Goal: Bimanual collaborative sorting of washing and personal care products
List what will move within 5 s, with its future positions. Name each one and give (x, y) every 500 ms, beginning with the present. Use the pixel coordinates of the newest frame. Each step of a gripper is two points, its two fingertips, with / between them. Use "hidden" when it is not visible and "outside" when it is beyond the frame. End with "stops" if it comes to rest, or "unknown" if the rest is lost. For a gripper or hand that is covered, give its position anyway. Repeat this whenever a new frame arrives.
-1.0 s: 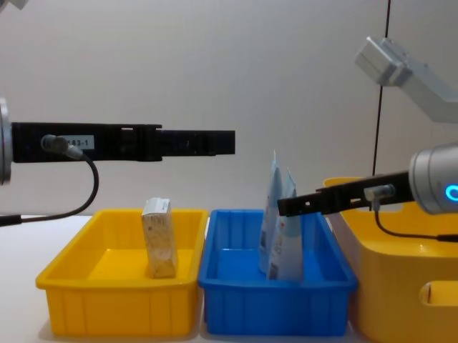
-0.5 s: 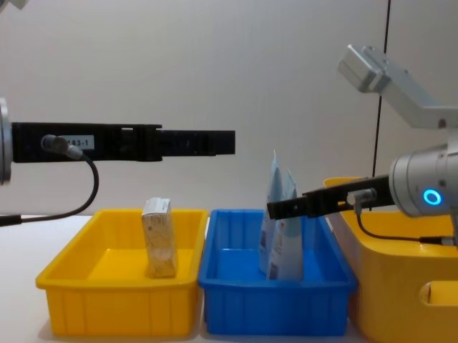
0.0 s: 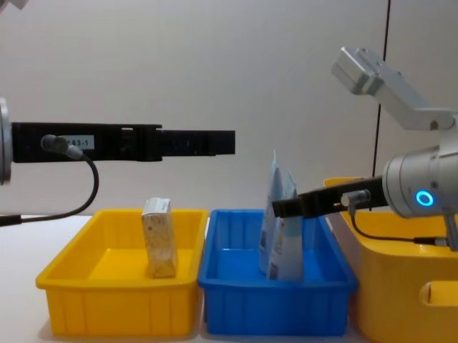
light blue and white tube: (286, 239) (288, 237) (292, 213) (297, 174) (313, 120) (363, 87) (397, 89) (400, 126) (403, 224) (390, 239) (388, 240)
right gripper: (278, 209)/(274, 207) (286, 207)/(283, 205) (295, 180)/(292, 178) (303, 137)/(301, 136) (323, 82)/(321, 82) (377, 50)/(374, 50) (412, 46)/(409, 47) (412, 71)/(409, 72) (402, 83)/(394, 84) (393, 87)/(384, 89) (391, 89)/(382, 89)

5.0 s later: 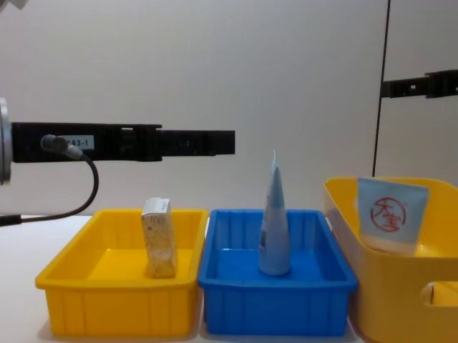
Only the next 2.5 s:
left gripper: (234, 142)/(229, 144) (238, 136)/(233, 138) (246, 128)/(238, 131) stops
right gripper: (391, 89)/(382, 89) (388, 96)/(379, 97) (386, 122)/(371, 121) (385, 134)/(364, 133) (386, 139)/(363, 137) (386, 140)/(363, 139)

